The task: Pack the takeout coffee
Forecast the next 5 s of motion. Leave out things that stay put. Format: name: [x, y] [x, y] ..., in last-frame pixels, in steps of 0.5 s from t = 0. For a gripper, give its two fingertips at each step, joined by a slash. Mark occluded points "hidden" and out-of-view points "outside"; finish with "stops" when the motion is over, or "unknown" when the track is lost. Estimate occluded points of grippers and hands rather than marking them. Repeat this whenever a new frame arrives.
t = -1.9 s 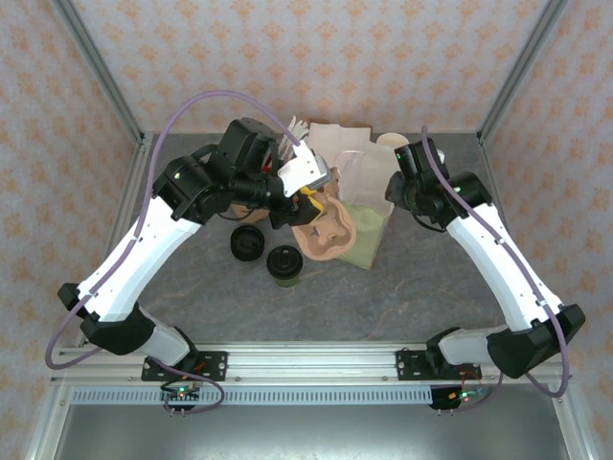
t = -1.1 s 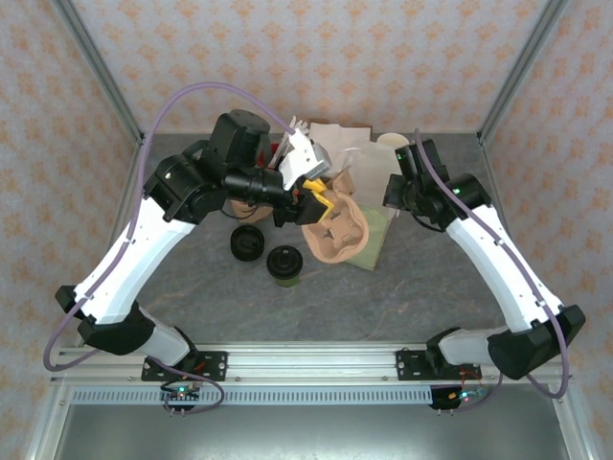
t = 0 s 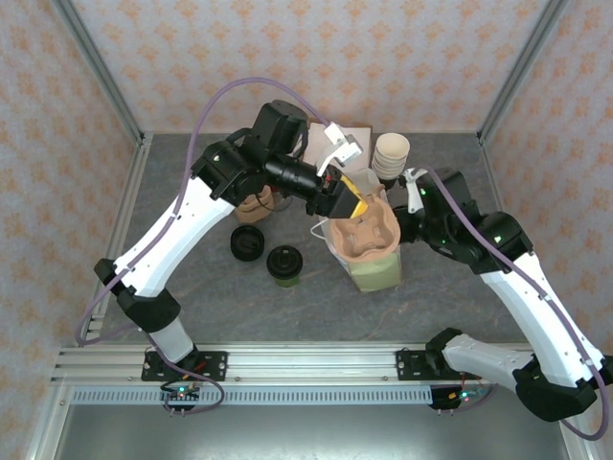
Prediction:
brown pulp cup carrier: [364, 226] [364, 216] [360, 226] [355, 237] [355, 241] [355, 237] [355, 228] [358, 232] [362, 235] [364, 237] [365, 241]
green and white paper bag: [365, 233] [356, 240] [357, 240] [358, 240] [361, 239] [360, 239] [357, 240] [359, 247] [362, 247] stops
left gripper: [368, 206]/[361, 195] [368, 199]/[363, 191] [363, 212]/[359, 202] [358, 224]/[354, 214] [357, 229]/[352, 218] [357, 225]/[351, 212] [360, 216]/[354, 202] [363, 224]/[357, 210] [368, 228]/[363, 214] [371, 234]/[366, 218] [373, 239]/[369, 223]
right gripper: [393, 230]/[392, 221] [391, 236]/[390, 227] [388, 234]/[387, 226] [385, 233]/[384, 225] [384, 235]/[383, 227] [383, 234]/[384, 226] [381, 229]/[383, 221] [383, 236]/[385, 228] [392, 239]/[394, 232] [397, 241]/[399, 232] [397, 241]/[399, 232]

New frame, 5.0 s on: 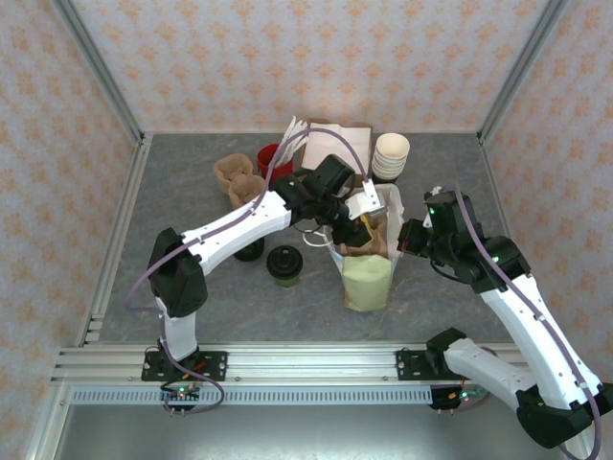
brown pulp cup carrier: [365, 241] [374, 257] [373, 257] [373, 249] [370, 249] [370, 249] [370, 249] [370, 249] [378, 232] [363, 241] [356, 244]
green and white paper bag: [366, 249] [370, 250] [375, 246] [374, 241] [374, 239] [374, 238] [374, 238] [374, 238] [372, 228] [362, 234] [359, 237]
left gripper: [373, 239]/[369, 223] [374, 249]/[370, 232] [380, 224]/[369, 198] [367, 198]/[350, 175] [343, 182]/[333, 165] [330, 165]/[321, 149] [325, 177]/[316, 160] [328, 180]/[319, 163] [359, 177]/[335, 155] [380, 202]/[370, 184] [386, 231]/[391, 206]
right gripper: [397, 241]/[399, 232] [401, 241]/[403, 233] [403, 242]/[405, 234] [398, 239]/[400, 230] [389, 232]/[392, 223] [410, 216]/[413, 201] [398, 196]/[403, 185] [400, 203]/[405, 191] [405, 206]/[409, 196] [393, 209]/[395, 201] [391, 211]/[393, 203]

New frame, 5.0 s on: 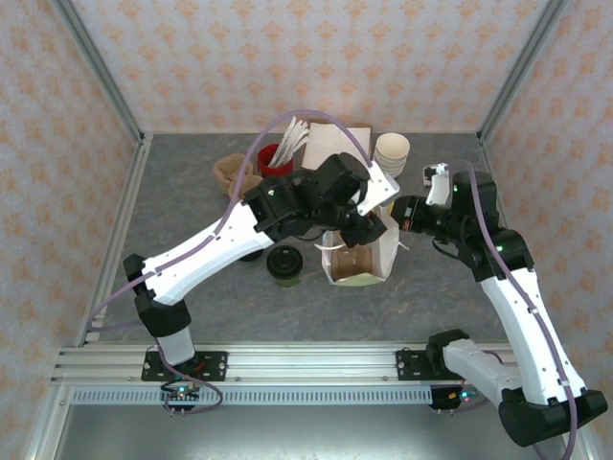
brown pulp cup carrier: [356, 244] [360, 248] [360, 247] [362, 252] [362, 255] [360, 264] stops
green and white paper bag: [359, 237] [358, 239] [360, 239] [363, 240] [364, 241] [363, 247] stops
left gripper: [386, 231]/[391, 206] [381, 245]/[384, 220] [372, 246]/[380, 222] [372, 250]/[382, 228] [371, 256]/[382, 234] [368, 265]/[382, 243] [367, 267]/[382, 245] [367, 268]/[381, 246] [366, 268]/[380, 247] [365, 268]/[379, 248] [368, 265]/[382, 242]
right gripper: [391, 211]/[393, 203] [392, 212]/[394, 205] [392, 214]/[395, 206] [397, 219]/[401, 212] [398, 222]/[402, 215] [400, 229]/[404, 221] stops

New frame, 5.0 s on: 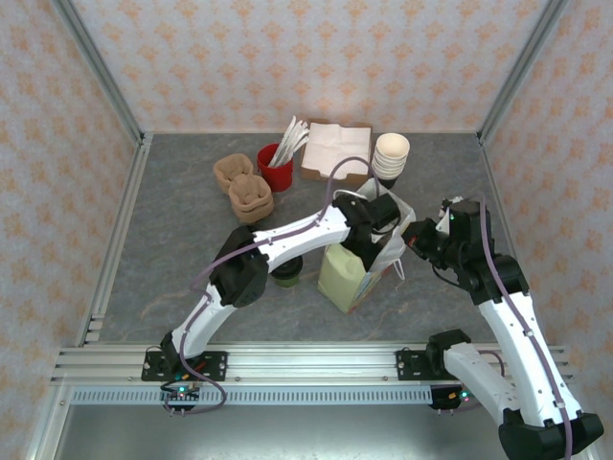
brown pulp cup carrier: [360, 266] [361, 263] [366, 252] [365, 246] [365, 251] [365, 257] [366, 262] stops
green coffee cup with black lid: [284, 265] [284, 265] [284, 265] [284, 265] [284, 265] [284, 265] [284, 265] [286, 265] [286, 265] [289, 255] [292, 245]
left gripper: [367, 266]/[381, 243] [380, 248]/[390, 229] [372, 207]/[373, 189] [351, 183]/[347, 166] [334, 199]/[331, 180] [317, 236]/[315, 213] [301, 272]/[299, 245] [305, 276]/[299, 249] [301, 278]/[292, 252] [302, 268]/[294, 242] [304, 258]/[296, 232]
right gripper: [400, 232]/[404, 224] [403, 233]/[407, 225] [403, 229]/[406, 221] [400, 226]/[403, 218] [400, 226]/[403, 219] [402, 229]/[406, 220] [405, 231]/[410, 222] [407, 231]/[413, 221] stops

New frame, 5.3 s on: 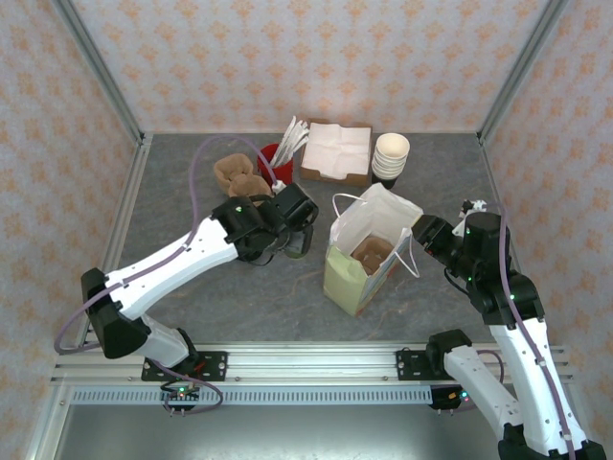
green coffee cup with black lid: [294, 238] [301, 207] [308, 176] [362, 201] [369, 210] [375, 217] [377, 217] [378, 218] [379, 219] hidden hidden
left gripper: [305, 251]/[298, 225] [309, 220]/[300, 191] [314, 190]/[303, 157] [370, 217]/[363, 182] [375, 229]/[374, 195] [380, 239]/[383, 205] [381, 239]/[385, 206] [384, 240]/[386, 207] [384, 240]/[387, 207] [382, 237]/[385, 205] [378, 243]/[383, 212]
right gripper: [411, 232]/[418, 219] [409, 231]/[415, 219] [407, 231]/[413, 219] [404, 229]/[410, 218] [400, 224]/[406, 214] [398, 220]/[403, 211] [400, 220]/[404, 211] [400, 219]/[405, 211] [400, 218]/[405, 210] [401, 221]/[406, 213] [400, 226]/[405, 219]

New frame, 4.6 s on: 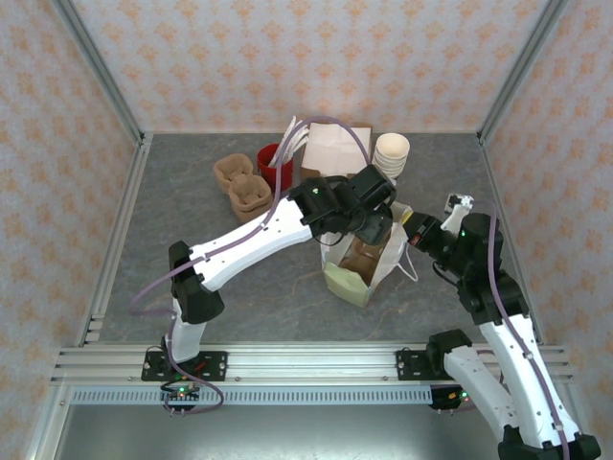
brown pulp cup carrier: [363, 258] [361, 261] [360, 263] [358, 264] [355, 264] [350, 262] [348, 261] [345, 258] [338, 255] [330, 253] [327, 253]
green and white paper bag: [364, 249] [362, 253] [361, 254] [360, 254] [357, 253] [351, 250] [348, 248] [346, 245] [340, 241] [332, 237] [330, 237]
green coffee cup with black lid: hidden hidden hidden hidden hidden [361, 224] [358, 225] [354, 225] [349, 224] [343, 225] [341, 226]
left gripper: [382, 236]/[385, 204] [377, 245]/[382, 214] [378, 244]/[383, 214] [376, 245]/[380, 213] [372, 245]/[376, 212] [364, 244]/[368, 210] [359, 244]/[364, 211] [356, 243]/[361, 210] [351, 243]/[356, 210] [345, 244]/[351, 211] [342, 245]/[349, 212]
right gripper: [401, 222]/[406, 215] [399, 227]/[404, 219] [400, 227]/[405, 219] [397, 206]/[400, 195] [393, 192]/[395, 178] [385, 198]/[387, 190] [375, 193]/[375, 185] [371, 188]/[370, 180] [363, 185]/[362, 178] [353, 186]/[352, 179] [351, 187]/[350, 180]

